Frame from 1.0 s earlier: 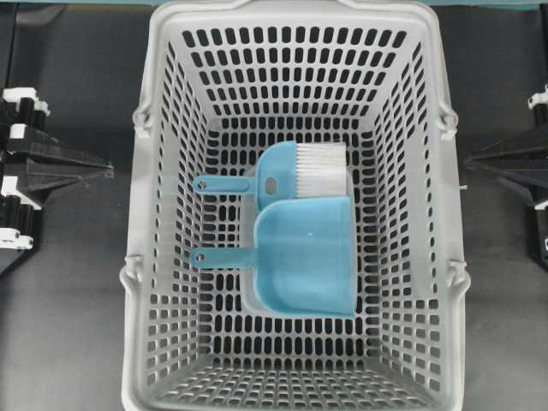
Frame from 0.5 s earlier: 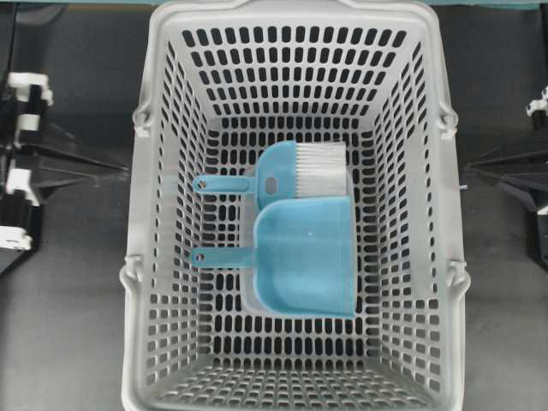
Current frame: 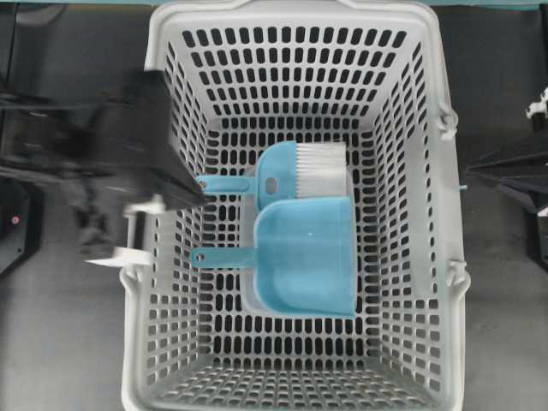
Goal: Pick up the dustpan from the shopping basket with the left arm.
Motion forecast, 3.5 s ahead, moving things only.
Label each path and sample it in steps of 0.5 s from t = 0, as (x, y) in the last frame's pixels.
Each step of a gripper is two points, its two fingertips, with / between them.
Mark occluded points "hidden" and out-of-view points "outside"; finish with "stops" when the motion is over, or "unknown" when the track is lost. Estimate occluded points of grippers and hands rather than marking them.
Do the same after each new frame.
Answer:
blue dustpan: (293, 257) (293, 257) (293, 257) (293, 258) (294, 257) (301, 227) (307, 203) (307, 201)
robot's left gripper: (207, 198)/(206, 205) (243, 218)/(241, 238) (245, 220)/(241, 282) (241, 231)/(237, 279) (246, 247)/(244, 272) (247, 217)/(244, 245) (241, 193)/(239, 225) (240, 192)/(238, 224)
robot's right gripper: (486, 183)/(485, 170) (488, 187)/(487, 174) (490, 188)/(489, 175) (494, 190)/(493, 177) (495, 190)/(494, 178) (498, 190)/(496, 177) (504, 190)/(503, 177) (505, 190)/(503, 177)

